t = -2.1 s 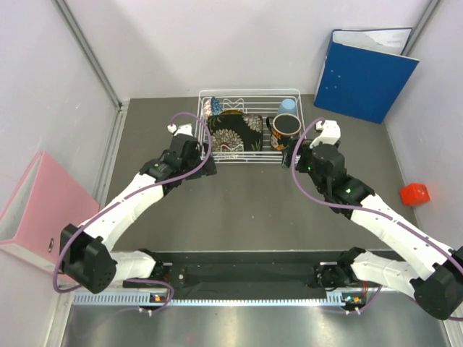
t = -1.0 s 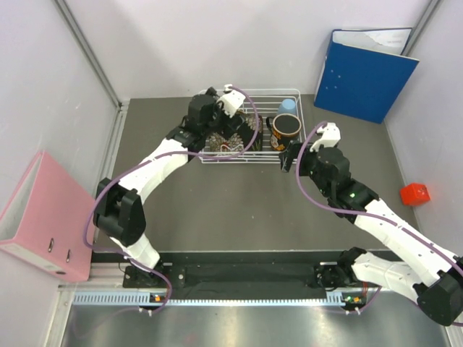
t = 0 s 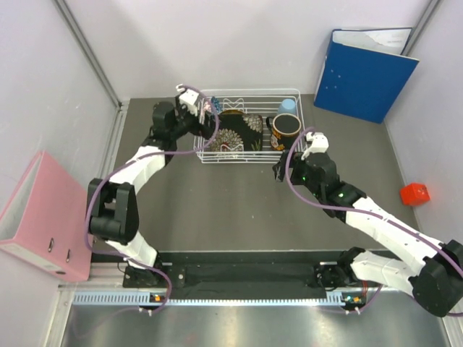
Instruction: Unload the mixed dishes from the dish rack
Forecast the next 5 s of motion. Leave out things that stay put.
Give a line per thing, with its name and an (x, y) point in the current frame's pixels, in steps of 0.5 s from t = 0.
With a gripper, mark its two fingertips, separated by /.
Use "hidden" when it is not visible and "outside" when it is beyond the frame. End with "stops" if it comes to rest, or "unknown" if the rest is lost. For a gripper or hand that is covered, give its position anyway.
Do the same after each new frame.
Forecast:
black floral square plate: (235, 134) (235, 134) (235, 134) (235, 134) (238, 134) (240, 135) (234, 132) (230, 113) (230, 96) (246, 131) (249, 149)
robot's left gripper: (200, 112)/(218, 122) (198, 112)/(212, 119) (204, 124)/(216, 130) (211, 123)/(220, 128) (224, 131)/(227, 133) (227, 135)/(228, 135) (219, 133)/(220, 134) (213, 111)/(214, 112) (213, 94)/(214, 94) (233, 135)/(233, 135) (230, 151)/(231, 150)
robot's right gripper: (274, 166)/(299, 166) (276, 164)/(300, 163) (276, 167)/(300, 167) (273, 171)/(297, 170) (271, 171)/(295, 171) (272, 169)/(296, 169) (272, 168)/(296, 169) (273, 168)/(296, 168) (278, 152)/(302, 153) (288, 114)/(314, 117) (278, 132)/(303, 133)

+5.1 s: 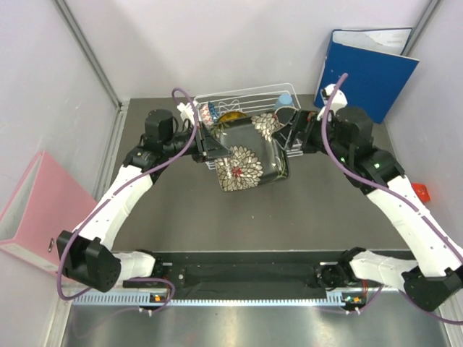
black floral square plate: (250, 152) (249, 153) (248, 161) (256, 192) (258, 209) stops
robot's left gripper: (231, 153)/(232, 152) (232, 155)/(233, 154) (228, 160)/(237, 154) (190, 140)/(207, 131) (176, 157)/(194, 146) (182, 166)/(199, 155) (188, 171)/(204, 160) (186, 157)/(205, 149) (207, 118)/(227, 123) (224, 106)/(236, 117) (225, 112)/(233, 121)
robot's right gripper: (274, 133)/(297, 134) (265, 142)/(272, 142) (266, 148)/(267, 148) (277, 181)/(278, 181) (277, 204)/(278, 204) (273, 201)/(274, 201) (270, 199)/(291, 203) (285, 175)/(309, 178) (279, 175)/(303, 175) (277, 176)/(300, 174) (272, 179)/(295, 177)

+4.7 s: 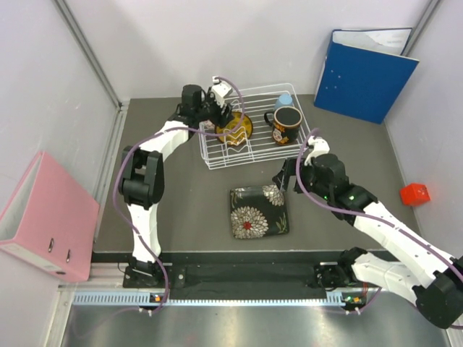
yellow round plate: (234, 128) (234, 128) (235, 127) (234, 123) (231, 98) (239, 96) (245, 132) (247, 144) (251, 155) (253, 162) (251, 167)
robot's left gripper: (224, 107)/(234, 117) (227, 118)/(232, 124) (230, 118)/(230, 119) (229, 116)/(230, 117) (223, 93)/(224, 94) (224, 74)/(225, 74) (231, 143)/(231, 142) (234, 141)/(234, 141) (237, 152)/(238, 152) (240, 161)/(241, 160) (239, 164)/(240, 163)
robot's right gripper: (274, 178)/(297, 176) (271, 180)/(294, 178) (270, 180)/(292, 178) (270, 181)/(292, 179) (270, 180)/(292, 178) (282, 165)/(306, 168) (285, 150)/(306, 154) (275, 151)/(294, 155) (267, 147)/(285, 150) (263, 152)/(270, 153) (260, 160)/(265, 161)

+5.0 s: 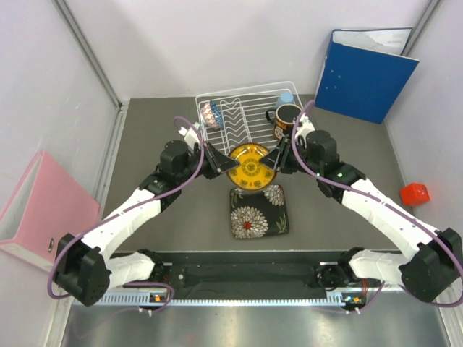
yellow round plate: (251, 167) (247, 173) (244, 193) (223, 218) (209, 219) stops
robot's left gripper: (239, 164)/(240, 163) (231, 166)/(242, 160) (189, 152)/(209, 139) (183, 165)/(203, 152) (167, 164)/(188, 151) (166, 165)/(188, 152) (168, 167)/(189, 154) (173, 165)/(195, 153) (193, 123)/(215, 113) (202, 102)/(217, 97) (200, 116)/(213, 112)
robot's right gripper: (260, 161)/(265, 161) (257, 164)/(258, 164) (257, 181)/(258, 181) (230, 206)/(231, 205) (209, 204)/(209, 204) (206, 208)/(213, 206) (211, 205)/(223, 200) (224, 162)/(241, 156) (254, 175)/(274, 169) (265, 166)/(286, 162) (265, 169)/(285, 165)

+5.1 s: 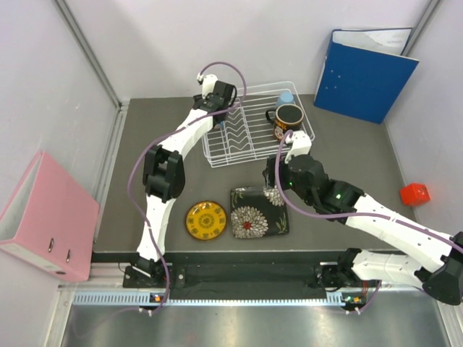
blue patterned bowl: (212, 115) hidden hidden (224, 106) (229, 95) (234, 122) (247, 139) (253, 150) (255, 160) (266, 184) (256, 205)
robot's left gripper: (201, 117)/(214, 113) (205, 128)/(213, 125) (205, 126)/(210, 125) (206, 114)/(211, 113) (214, 98)/(215, 98) (223, 128)/(224, 128) (238, 143)/(239, 143) (245, 155)/(247, 155) (230, 153)/(250, 151) (201, 147)/(226, 141) (185, 161)/(210, 154)
robot's right gripper: (265, 171)/(286, 166) (266, 174)/(287, 170) (265, 176)/(285, 172) (265, 176)/(285, 172) (270, 170)/(290, 167) (281, 134)/(305, 138) (257, 139)/(281, 141) (259, 143)/(268, 142) (268, 152)/(271, 152) (276, 176)/(278, 176) (266, 199)/(268, 198)

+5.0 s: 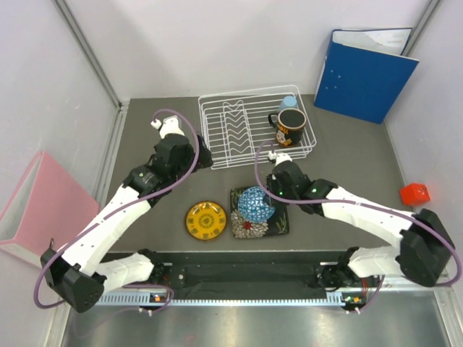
robot's left gripper: (185, 161)/(210, 154) (185, 172)/(210, 166) (187, 175)/(212, 169) (189, 175)/(213, 169) (196, 167)/(220, 161) (218, 147)/(241, 141) (208, 150)/(229, 141) (193, 145)/(214, 134) (192, 152)/(213, 141) stops
robot's right gripper: (266, 199)/(268, 199) (260, 205)/(262, 205) (257, 202)/(260, 201) (262, 196)/(278, 194) (280, 138)/(308, 139) (284, 132)/(309, 138) (311, 128)/(330, 140) (309, 137)/(324, 146) (308, 142)/(313, 145) (306, 144)/(309, 146) (298, 145)/(308, 149)

